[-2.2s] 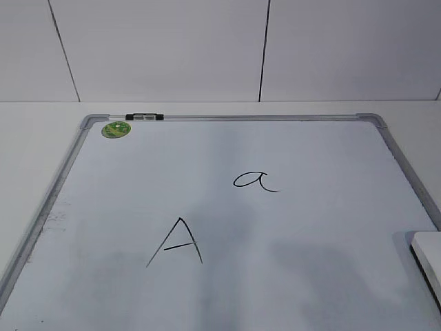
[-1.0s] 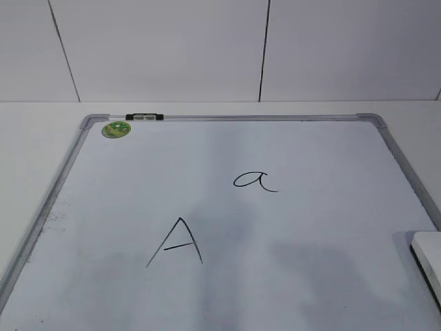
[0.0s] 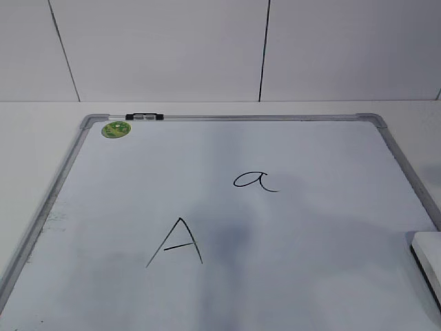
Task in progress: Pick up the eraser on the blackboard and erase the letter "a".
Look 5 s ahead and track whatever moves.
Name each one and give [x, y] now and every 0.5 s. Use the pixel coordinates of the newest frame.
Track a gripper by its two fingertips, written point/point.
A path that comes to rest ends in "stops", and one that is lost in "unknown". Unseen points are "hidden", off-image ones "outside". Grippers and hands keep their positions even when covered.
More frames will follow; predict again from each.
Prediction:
right gripper: outside outside outside outside outside outside [439, 279]/[440, 272] [435, 283]/[440, 276] [431, 287]/[440, 280] stops

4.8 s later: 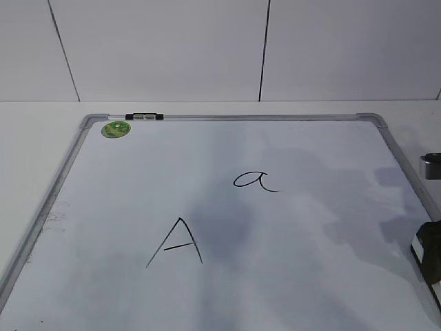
white board eraser: [440, 272] [440, 272] [440, 272] [440, 272] [440, 272] [440, 272] [440, 272] [440, 266] [440, 245] hidden hidden
right gripper: [429, 284]/[440, 277] [428, 285]/[440, 278] [428, 288]/[440, 281] [430, 290]/[440, 283] [430, 290]/[440, 282] [430, 289]/[440, 282] [430, 289]/[440, 281] [429, 281]/[440, 274] [431, 259]/[440, 252] outside outside

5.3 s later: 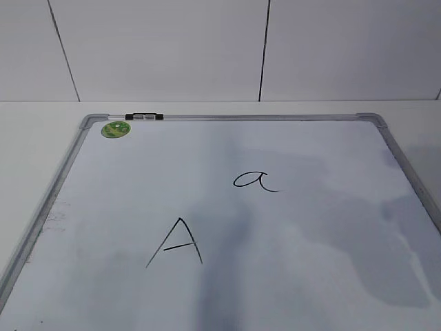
left gripper: outside outside outside outside outside [19, 198]/[0, 202] [32, 209]/[8, 212] [38, 218]/[18, 221] [40, 221]/[22, 224] [40, 223]/[25, 225] [40, 223]/[29, 225]

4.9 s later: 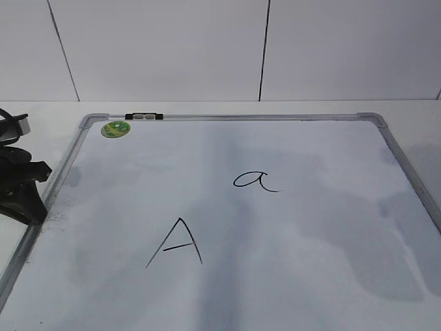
white board eraser: hidden [440, 233] [418, 215] [364, 192] [309, 181] [281, 176] [260, 172] [240, 177] [238, 175] [263, 164] [247, 168]
right gripper: outside outside outside [340, 198]/[393, 186] [289, 187]/[333, 172] [262, 181]/[301, 166] [242, 178]/[279, 161] [222, 184]/[259, 165] [220, 183]/[258, 164] [245, 170]/[282, 154] [228, 176]/[266, 156]

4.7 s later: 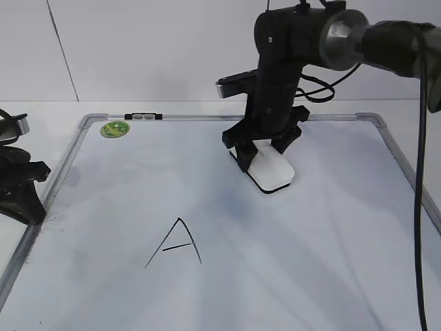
white board eraser: [262, 165] [235, 171] [243, 168] [311, 172] [367, 185] [384, 186] [402, 186] [414, 187] [415, 185] [414, 184] [409, 181]
right gripper: [244, 171]/[281, 154] [216, 180]/[254, 158] [223, 179]/[262, 152] [287, 182]/[330, 156] [343, 193]/[390, 173] [360, 192]/[409, 178] [377, 192]/[428, 183] [388, 191]/[440, 185] [388, 189]/[440, 184] [387, 188]/[440, 183] [384, 185]/[435, 180]

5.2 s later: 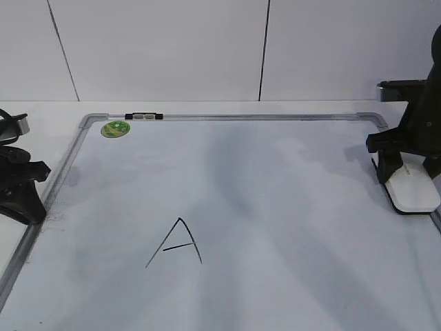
left gripper: [39, 223]/[28, 225] [39, 223]/[28, 225] [39, 223]/[28, 225] [40, 222]/[26, 224] [41, 221]/[23, 224] [35, 175]/[9, 179] outside outside outside outside outside
right gripper: [382, 183]/[432, 179] [376, 189]/[425, 183] [376, 183]/[422, 179] [377, 163]/[422, 160] [377, 142]/[421, 141] [384, 122]/[430, 121] [420, 108]/[440, 108] outside outside outside outside

